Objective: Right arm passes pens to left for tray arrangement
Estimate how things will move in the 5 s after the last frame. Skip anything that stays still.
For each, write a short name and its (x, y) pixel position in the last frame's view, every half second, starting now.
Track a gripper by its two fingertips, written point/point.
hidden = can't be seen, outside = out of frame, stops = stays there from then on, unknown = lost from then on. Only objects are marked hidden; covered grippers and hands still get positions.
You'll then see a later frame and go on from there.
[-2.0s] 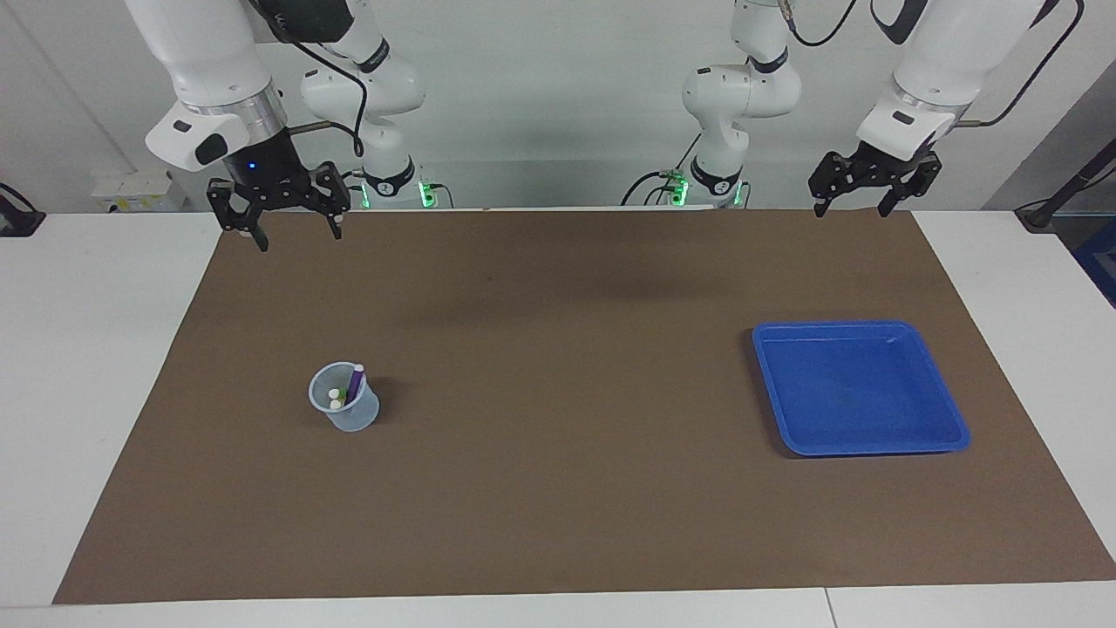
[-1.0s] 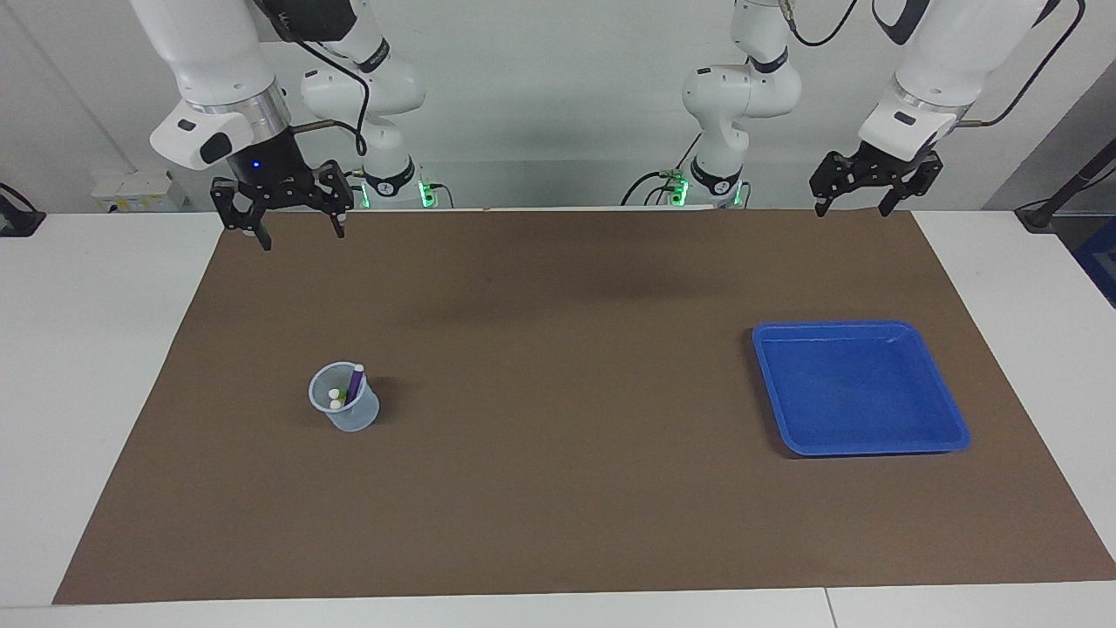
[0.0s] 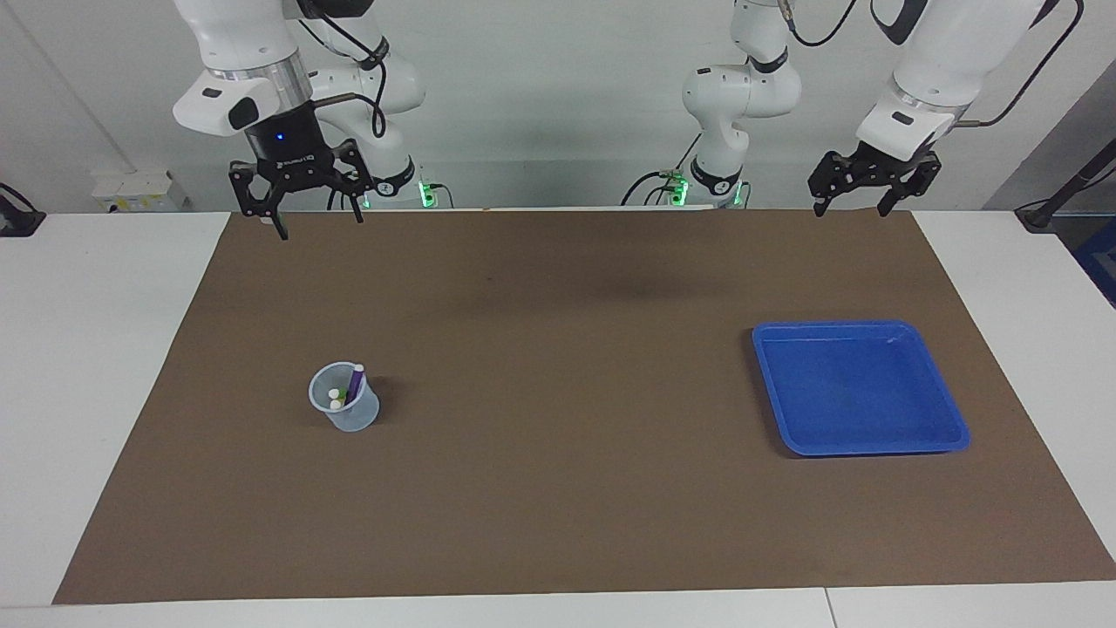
robot's right gripper: (290, 245)/(358, 228) (315, 306)/(377, 287) (320, 343)/(378, 325) (349, 373)/(402, 355) (349, 376)/(398, 357) (344, 380)/(388, 363) (344, 383)/(380, 368) (345, 384)/(374, 371) (344, 384)/(364, 375) stops

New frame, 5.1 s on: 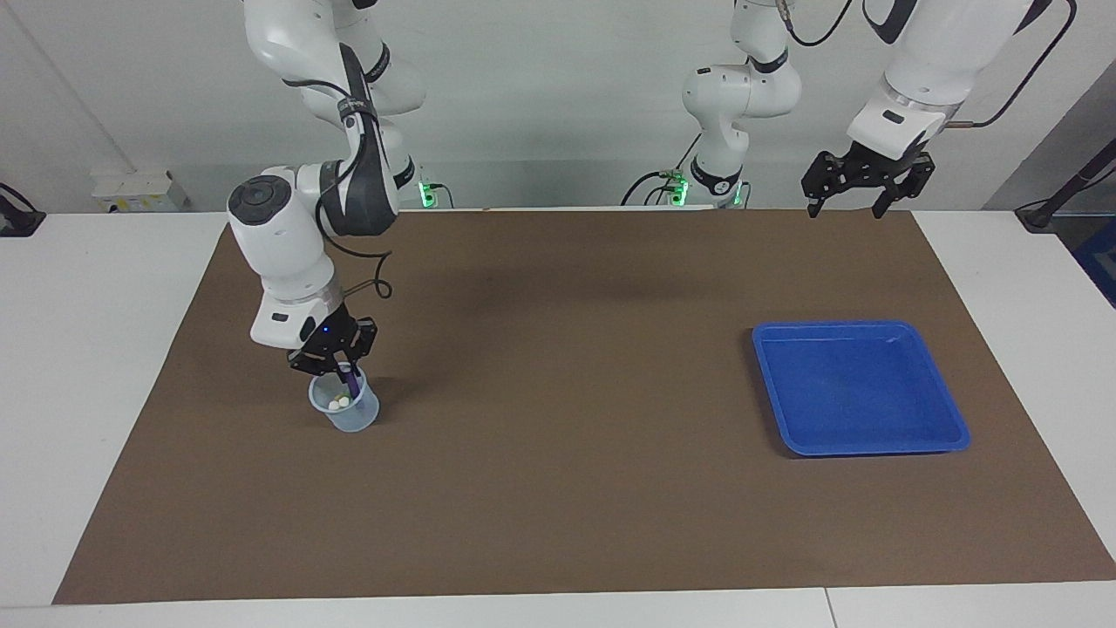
purple pen: (354, 389) (349, 374) (344, 357) (350, 326) (430, 299) (495, 287) (587, 261) (653, 246) (664, 244) stops
robot's left gripper: (816, 212)/(876, 212) (814, 212)/(875, 212) (812, 212)/(873, 212) (811, 214)/(871, 213) (795, 215)/(849, 213) (758, 215)/(791, 202) (755, 228)/(760, 203) (736, 244)/(733, 215) (707, 258)/(702, 228) (685, 259)/(682, 230) (670, 257)/(668, 237)
robot's right gripper: (345, 380)/(356, 375) (343, 369)/(353, 365) (329, 341)/(340, 335) (348, 299)/(359, 292) (413, 279)/(423, 273) (499, 260)/(509, 256) (571, 235)/(581, 233) (630, 222)/(639, 221) (642, 221)/(650, 221) stops

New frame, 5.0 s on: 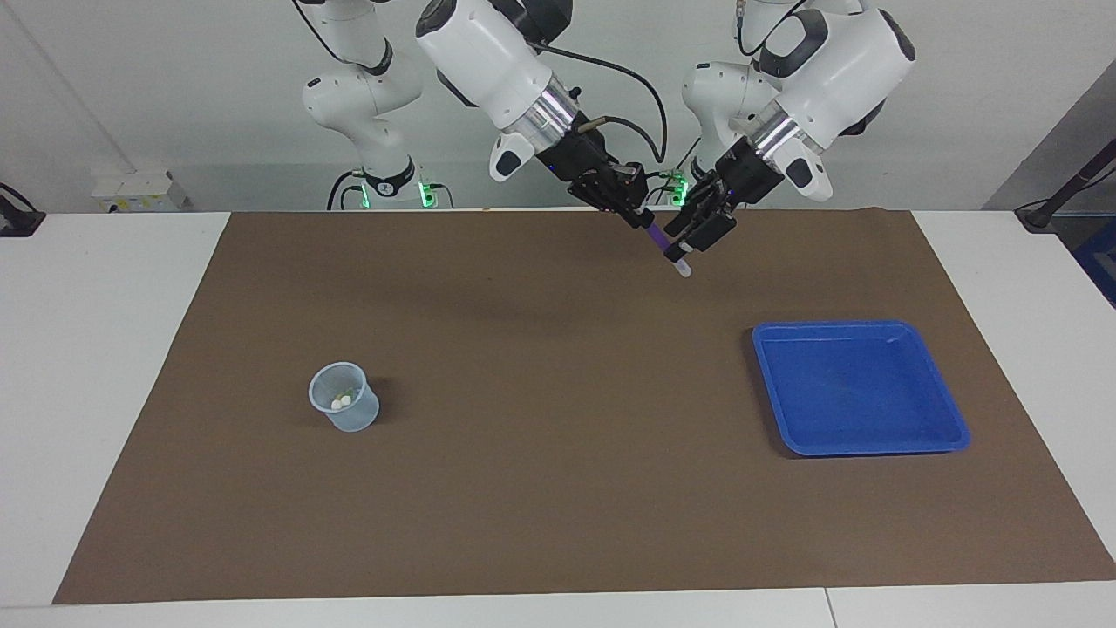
purple pen: (666, 246) (666, 246) (667, 249) (671, 249) (680, 249) (698, 251) (753, 264) (820, 322) (859, 355) (886, 382) (895, 391)
robot's left gripper: (670, 258)/(668, 236) (666, 255)/(664, 244) (658, 253)/(658, 247) (660, 253)/(659, 247) (678, 259)/(679, 254) (702, 259)/(708, 256) (756, 275)/(764, 274) (823, 322)/(832, 322) (846, 353)/(856, 352) (878, 380)/(887, 380) (889, 389)/(898, 389)
robot's right gripper: (641, 223)/(650, 223) (641, 224)/(650, 223) (644, 221)/(652, 221) (644, 221)/(653, 220) (618, 221)/(657, 219) (528, 240)/(580, 229) (442, 276)/(499, 254) (378, 312)/(437, 286) (363, 368)/(418, 339) (348, 405)/(401, 375) (346, 410)/(397, 380)

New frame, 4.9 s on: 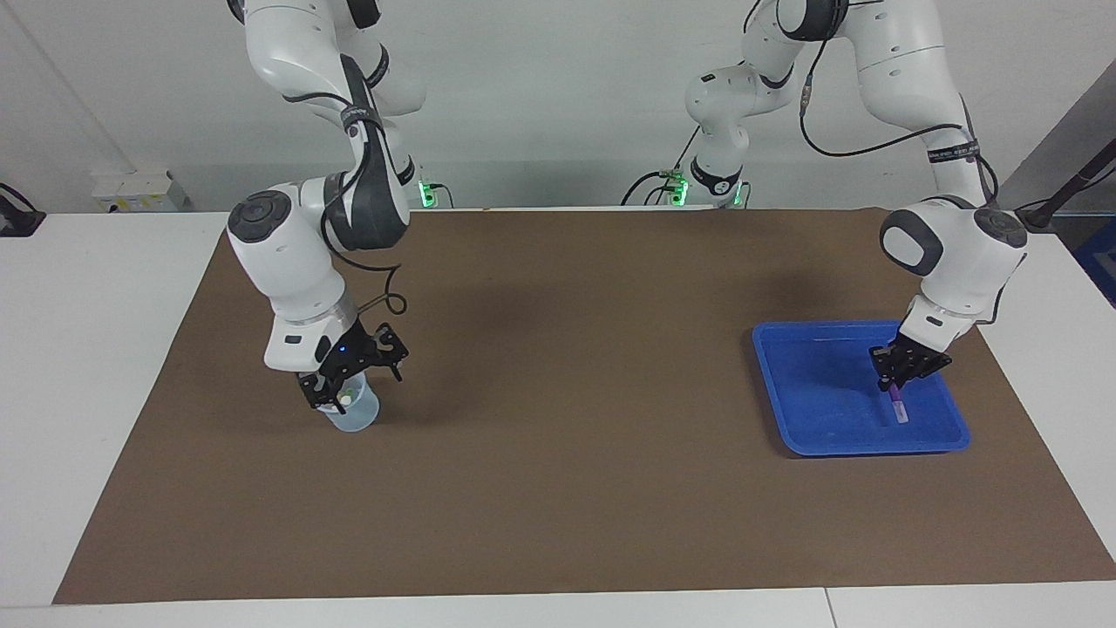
robot's left gripper: (887, 389)/(897, 389) (891, 390)/(901, 390) (895, 393)/(904, 393) (886, 393)/(914, 392) (881, 391)/(921, 390) (886, 385)/(934, 385) (871, 354)/(922, 353) (870, 282)/(927, 283) (862, 236)/(920, 241) (831, 238)/(886, 245) (825, 242)/(879, 247)

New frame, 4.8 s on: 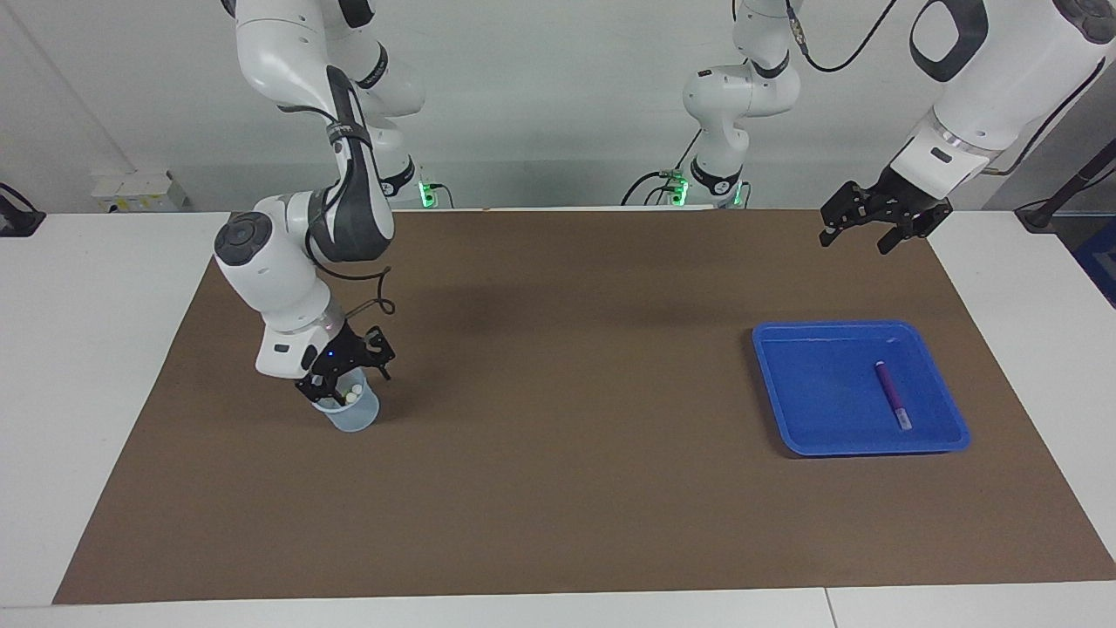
yellow pen: (347, 396) (347, 396) (347, 395) (347, 394) (347, 394) (347, 394) (347, 394) (347, 394) (347, 384) (346, 355) (354, 325)
robot's left gripper: (828, 242)/(882, 247) (811, 245)/(861, 248) (792, 249)/(835, 246) (761, 254)/(790, 244) (744, 257)/(769, 244) (739, 258)/(762, 245) (737, 257)/(756, 243) (736, 258)/(756, 243) (736, 257)/(756, 243) (732, 257)/(751, 242) (725, 260)/(739, 243)
robot's right gripper: (344, 402)/(386, 378) (343, 403)/(379, 383) (342, 404)/(375, 384) (344, 402)/(365, 389) (348, 399)/(359, 393) (346, 400)/(360, 392) (345, 401)/(364, 390) (349, 400)/(358, 394) (347, 391)/(357, 386) (342, 359)/(353, 352) (336, 317)/(347, 311)

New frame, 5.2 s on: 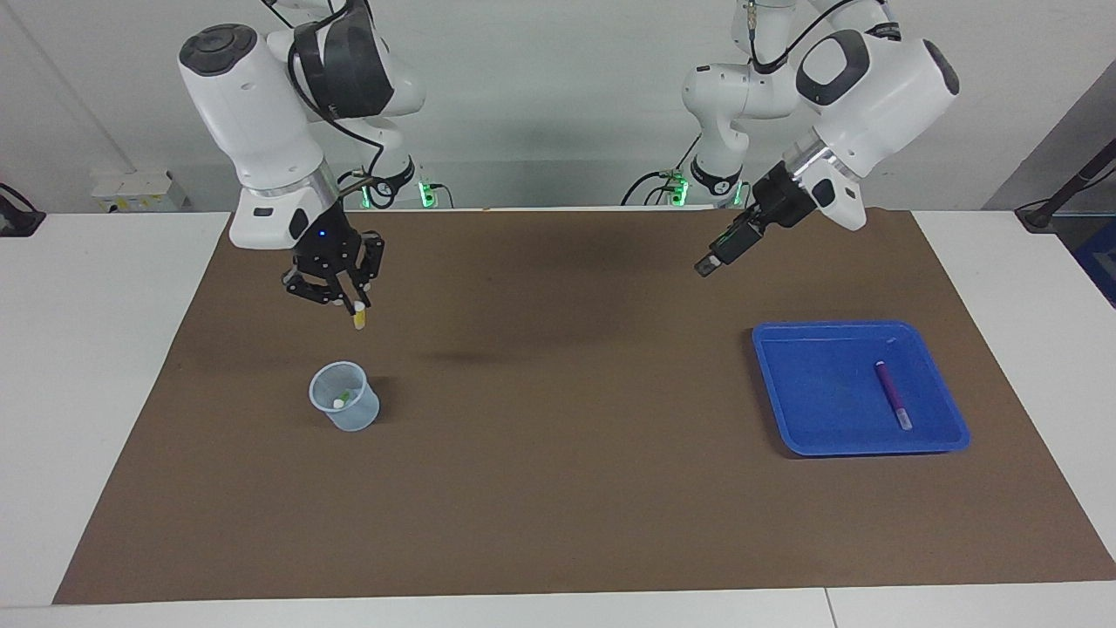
yellow pen: (359, 316) (437, 289) (524, 261) (597, 246) (624, 244) (624, 244) (623, 247) (624, 249) (626, 248) (658, 253) (679, 252)
robot's left gripper: (705, 271)/(716, 252) (690, 273)/(691, 246) (686, 281)/(672, 247) (654, 282)/(638, 248) (647, 279)/(629, 243) (643, 276)/(630, 248) (632, 263)/(626, 249) (632, 264)/(628, 255) (634, 263)/(631, 256) (665, 273)/(666, 268) (676, 267)/(681, 264)
robot's right gripper: (353, 311)/(364, 305) (422, 288)/(433, 282) (499, 262)/(509, 259) (570, 245)/(579, 243) (595, 240)/(604, 239) (595, 241)/(603, 240) (594, 242)/(602, 241) (594, 241)/(603, 240) (572, 241)/(607, 236) (464, 278)/(518, 258) (395, 329)/(450, 300)

